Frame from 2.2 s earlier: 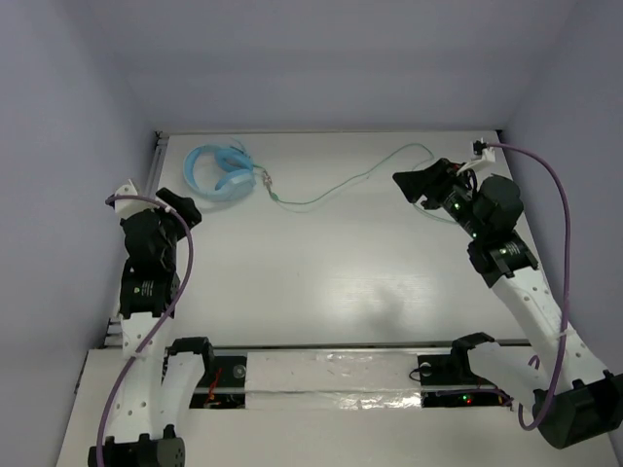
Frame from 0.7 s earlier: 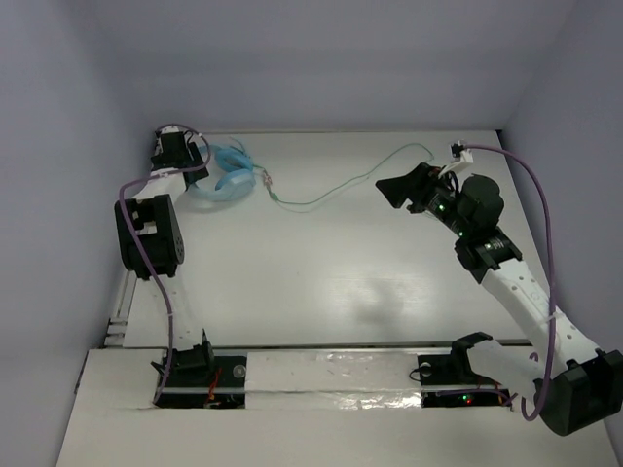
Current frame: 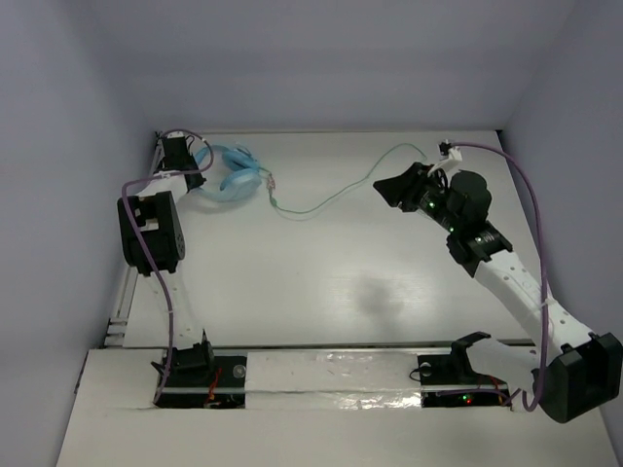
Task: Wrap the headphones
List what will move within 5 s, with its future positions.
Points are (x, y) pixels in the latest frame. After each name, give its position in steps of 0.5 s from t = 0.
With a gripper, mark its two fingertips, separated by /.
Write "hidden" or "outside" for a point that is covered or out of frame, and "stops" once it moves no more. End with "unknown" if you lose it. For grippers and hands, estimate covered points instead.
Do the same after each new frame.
light blue headphones: (227, 173) (262, 141) (267, 132) (271, 126) (272, 123) (271, 122) (268, 118) (264, 115) stops
green headphone cable: (355, 183) (357, 193) (348, 199) (353, 199) (355, 197) (355, 195) (352, 194) (349, 193) (347, 194) (345, 194) (341, 197)
robot's left gripper: (195, 184)/(199, 182) (226, 145)/(230, 144) (231, 134)/(236, 133) (238, 125)/(242, 124) (246, 122)/(249, 121) (250, 121)/(253, 120) (252, 119)/(254, 118) (255, 120)/(256, 118) stops
robot's right gripper: (375, 183)/(381, 183) (347, 192)/(357, 187) (334, 214)/(348, 198) (328, 219)/(339, 207) (325, 214)/(331, 208) (318, 203)/(330, 193) (314, 196)/(326, 184) (303, 196)/(316, 184) (302, 199)/(314, 188) (293, 190)/(305, 180) (292, 180)/(292, 180)

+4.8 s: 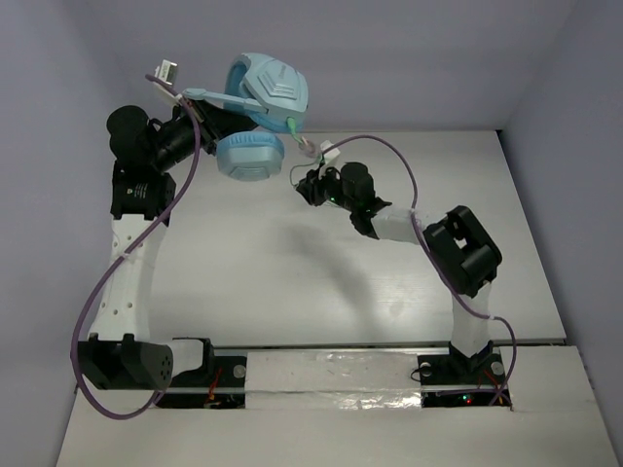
light blue headphones: (262, 116) (264, 111) (260, 74) (260, 61) (257, 68) (257, 69) (246, 82) (281, 160) (312, 213) (322, 224) (330, 233)
green headphone cable: (345, 194) (336, 202) (331, 202) (331, 197) (331, 202) (326, 201) (317, 200) (325, 236) (349, 248) (362, 245) (374, 241)
robot's left gripper: (257, 120)/(258, 119) (260, 120)/(261, 117) (249, 73)/(251, 71) (252, 70)/(253, 67) (249, 71)/(251, 69) (251, 74)/(252, 71) (220, 96)/(223, 93) (238, 169)/(242, 166) (274, 213)/(278, 212) (279, 214)/(284, 213) (291, 221)/(296, 222)
robot's right gripper: (294, 187)/(298, 183) (294, 195)/(302, 189) (338, 197)/(338, 197) (309, 253)/(325, 242) (284, 228)/(302, 217) (284, 206)/(284, 206) (278, 241)/(278, 241) (298, 284)/(298, 284) (317, 237)/(317, 237) (356, 203)/(356, 203) (379, 186)/(379, 186)

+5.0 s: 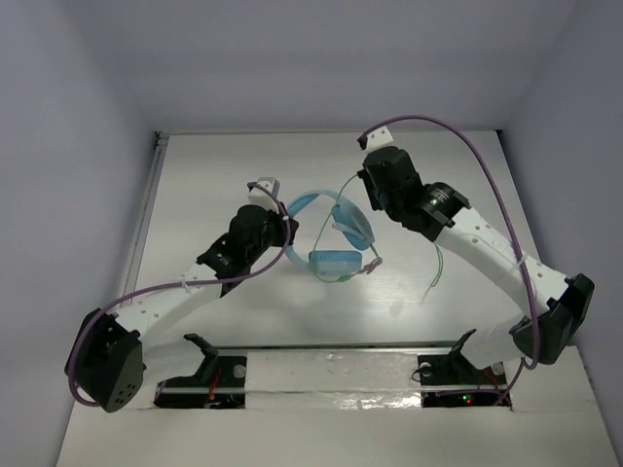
light blue headphones: (331, 233) (334, 230) (332, 212) (324, 193) (314, 171) (307, 147) (301, 134) (281, 123) (301, 172) (326, 219) (333, 233)
green headphone cable: (375, 241) (370, 240) (371, 232) (356, 218) (340, 203) (330, 185) (324, 175) (304, 175) (317, 200) (337, 236) (347, 245)
robot's left gripper: (293, 222)/(297, 222) (303, 215)/(307, 216) (303, 202)/(307, 202) (310, 183)/(313, 184) (302, 164)/(305, 164) (284, 132)/(287, 132) (280, 128)/(283, 127) (250, 130)/(253, 128) (259, 177)/(263, 175) (286, 215)/(292, 215) (284, 228)/(289, 228)
robot's right gripper: (378, 186)/(378, 186) (369, 193)/(369, 193) (375, 185)/(375, 185) (353, 186)/(363, 183) (342, 205)/(353, 201) (346, 227)/(357, 225) (342, 226)/(342, 226) (300, 257)/(300, 257) (315, 260)/(315, 260) (343, 245)/(343, 245) (366, 234)/(366, 234)

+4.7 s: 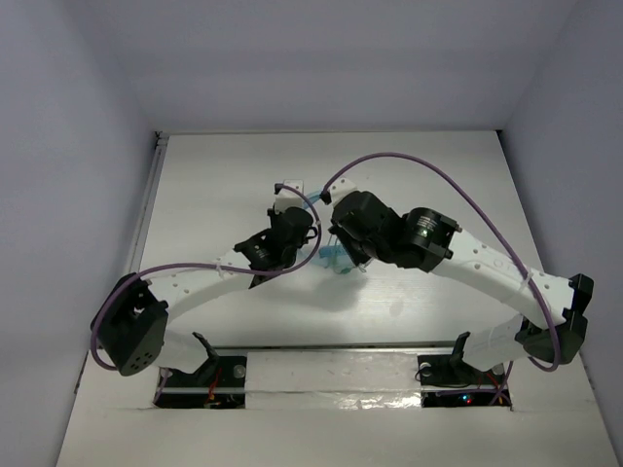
light blue headphones: (332, 230) (333, 234) (334, 240) (336, 248) (333, 230) (334, 219) (334, 206) (331, 193) (329, 196) (330, 203) (334, 208)
green headphone cable: (343, 244) (349, 245) (354, 246) (350, 248) (347, 239) (347, 229) (344, 219) (340, 210) (339, 212) (340, 218) (342, 217)
robot's left gripper: (290, 220)/(295, 221) (282, 228)/(288, 229) (292, 228)/(297, 228) (298, 229)/(303, 231) (296, 210)/(301, 211) (299, 196)/(304, 197) (300, 187)/(304, 188) (291, 190)/(295, 189) (292, 198)/(296, 196) (290, 213)/(294, 211) (300, 210)/(304, 208)
robot's right gripper: (350, 241)/(350, 241) (371, 229)/(371, 229) (379, 187)/(384, 185) (371, 190)/(372, 189) (366, 192)/(370, 192) (354, 190)/(358, 188) (340, 204)/(340, 204) (334, 234)/(334, 234) (326, 249)/(326, 249) (330, 273)/(330, 274) (333, 253)/(337, 256)

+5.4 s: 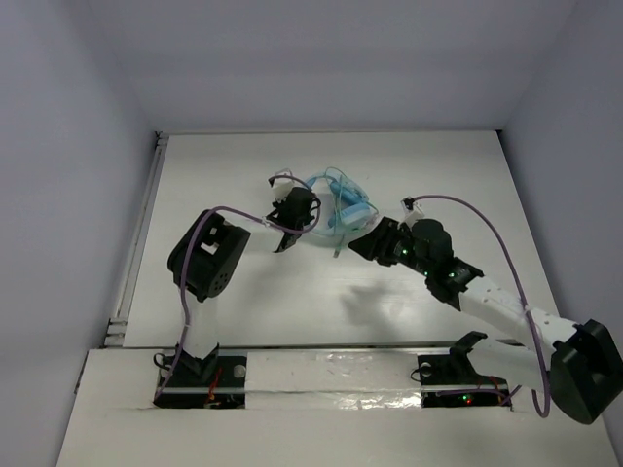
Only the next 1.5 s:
robot's left gripper: (300, 212)/(304, 210) (298, 209)/(318, 201) (279, 200)/(311, 188) (246, 187)/(279, 174)
robot's right gripper: (348, 244)/(357, 247) (380, 223)/(383, 223) (393, 212)/(405, 212) (463, 206)/(476, 209)

